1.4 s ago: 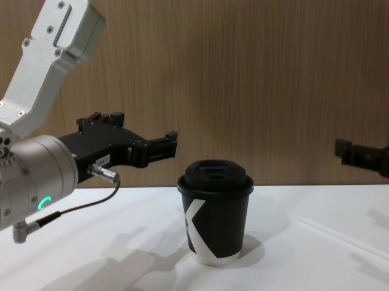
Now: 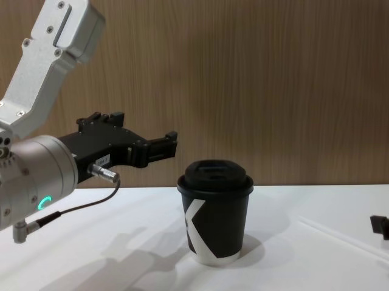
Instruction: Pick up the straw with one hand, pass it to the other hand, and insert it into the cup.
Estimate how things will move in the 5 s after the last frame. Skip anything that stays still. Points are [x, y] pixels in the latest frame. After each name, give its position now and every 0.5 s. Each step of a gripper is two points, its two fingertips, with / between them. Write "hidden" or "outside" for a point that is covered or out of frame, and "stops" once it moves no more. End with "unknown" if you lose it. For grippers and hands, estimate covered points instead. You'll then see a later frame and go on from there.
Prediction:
white straw: [354, 242] [354, 242] [354, 242] [354, 242] [354, 242] [354, 242] [354, 242] [353, 242] [353, 244] [352, 245] [363, 229]
right gripper: [374, 225]/[388, 212] [376, 240]/[388, 225] [378, 255]/[388, 238] [378, 263]/[388, 246] [377, 263]/[388, 247] [376, 264]/[388, 248] [380, 263]/[388, 250] [384, 263]/[388, 254] [386, 264]/[388, 257] [388, 265]/[388, 261] [388, 250]/[388, 246]

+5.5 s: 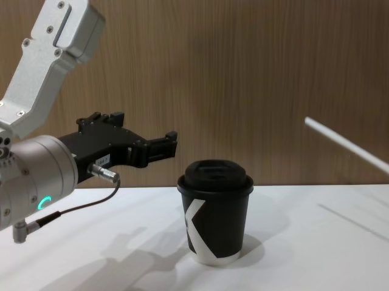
white straw: [359, 152] [343, 81] [314, 28] [286, 7] [277, 7] [272, 7] [269, 8] stops
left gripper: [174, 144]/[120, 121] [174, 144]/[120, 120] [175, 138]/[122, 116] [181, 120]/[126, 104] [190, 79]/[136, 75] [199, 33]/[148, 50] [208, 5]/[160, 30] [219, 3]/[168, 18] [230, 1]/[177, 5] [242, 0]/[186, 0] [247, 0]/[199, 0]
right gripper: [388, 176]/[388, 172] [368, 102]/[371, 102] [328, 41]/[333, 44] [292, 13]/[297, 18] [283, 12]/[289, 18] [279, 13]/[285, 19] [276, 14]/[282, 20] stops

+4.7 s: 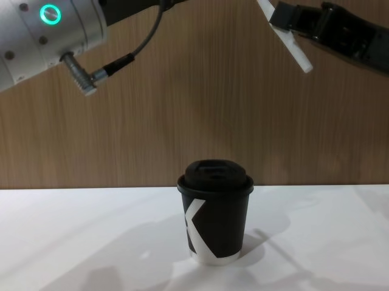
white straw: [268, 9] [268, 9] [268, 9] [268, 10] [265, 13] [251, 24] [240, 32] [228, 44] [216, 57] [206, 65] [204, 71]
left gripper: [247, 0]/[190, 0] [247, 0]/[205, 0] [241, 0]/[218, 0] [231, 0]/[225, 0] [226, 0]/[224, 0] [221, 0]/[219, 0] [214, 0]/[212, 0] [208, 0]/[205, 0] [202, 0]/[199, 0] [198, 3]/[194, 4] [199, 10]/[195, 13]
right gripper: [275, 15]/[280, 21] [275, 15]/[280, 21] [275, 15]/[280, 21] [275, 15]/[280, 21] [274, 14]/[281, 21] [267, 9]/[284, 22] [255, 4]/[287, 23] [252, 3]/[289, 25] [249, 2]/[291, 26] stops

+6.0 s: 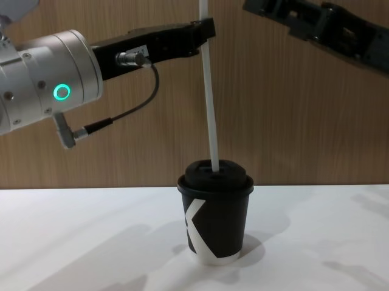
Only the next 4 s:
white straw: [208, 84] [210, 87] [210, 92] [211, 96] [210, 102] [208, 136] [207, 157] stops
left gripper: [208, 29]/[203, 31] [210, 34]/[205, 36] [211, 41]/[205, 43] [211, 47]/[205, 49] [210, 55]/[204, 57] [214, 62]/[199, 64] [212, 63]/[188, 67] [203, 57]/[169, 63] [194, 50]/[150, 59]

